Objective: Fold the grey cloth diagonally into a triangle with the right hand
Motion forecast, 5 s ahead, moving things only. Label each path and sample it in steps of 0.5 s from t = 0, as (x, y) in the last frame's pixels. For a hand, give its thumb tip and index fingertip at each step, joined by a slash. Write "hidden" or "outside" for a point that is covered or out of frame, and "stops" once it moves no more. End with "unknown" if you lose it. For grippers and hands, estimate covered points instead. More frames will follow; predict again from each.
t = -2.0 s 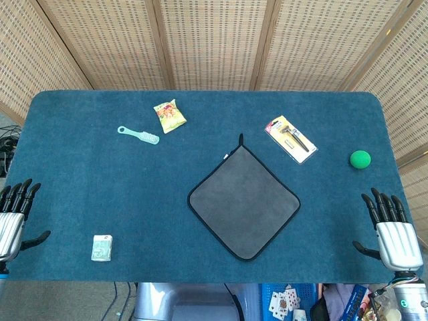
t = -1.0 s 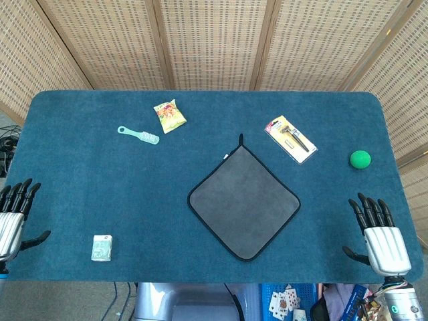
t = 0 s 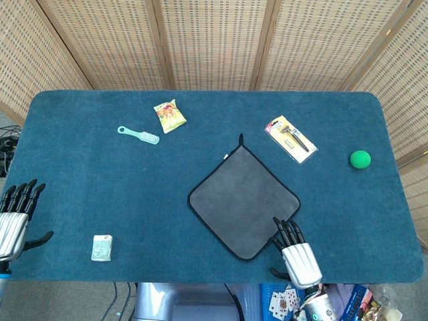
left robot hand: (53, 233)/(44, 185) (54, 232)/(46, 185) (55, 232)/(47, 185) (56, 232)/(48, 185) (56, 232)/(49, 185) (58, 233)/(51, 185) stops
right robot hand: (270, 269)/(270, 239) (255, 269)/(254, 243) (249, 267)/(249, 244) (245, 266)/(245, 243) (243, 263)/(243, 240) (244, 260)/(245, 239) (245, 257)/(248, 243) (246, 254)/(251, 247) (248, 249)/(252, 246) (247, 240)/(251, 237) (244, 221)/(247, 217)

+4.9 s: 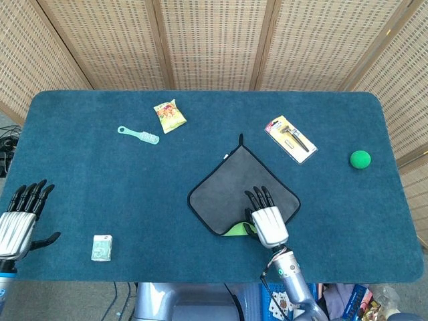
grey and green cloth: (243, 199) (243, 196) (242, 193) (241, 190) (241, 187) (241, 185) (242, 183) stops
right robot hand: (245, 224)/(248, 220) (241, 207)/(244, 203) (238, 191)/(241, 187) (236, 183)/(239, 180) (239, 172)/(241, 169) (241, 165)/(243, 162) (241, 161)/(243, 157) (242, 157)/(243, 153) (243, 155)/(243, 151) stops

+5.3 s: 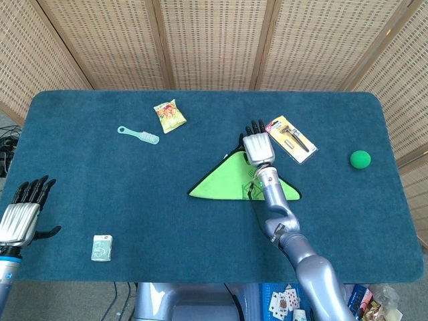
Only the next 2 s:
left robot hand: (61, 227)/(55, 180) (62, 227)/(57, 180) (62, 228)/(58, 181) (65, 230)/(61, 183) (68, 230)/(65, 184)
right robot hand: (244, 154)/(243, 148) (245, 159)/(242, 135) (252, 161)/(247, 123) (280, 180)/(277, 140) (312, 207)/(313, 165)

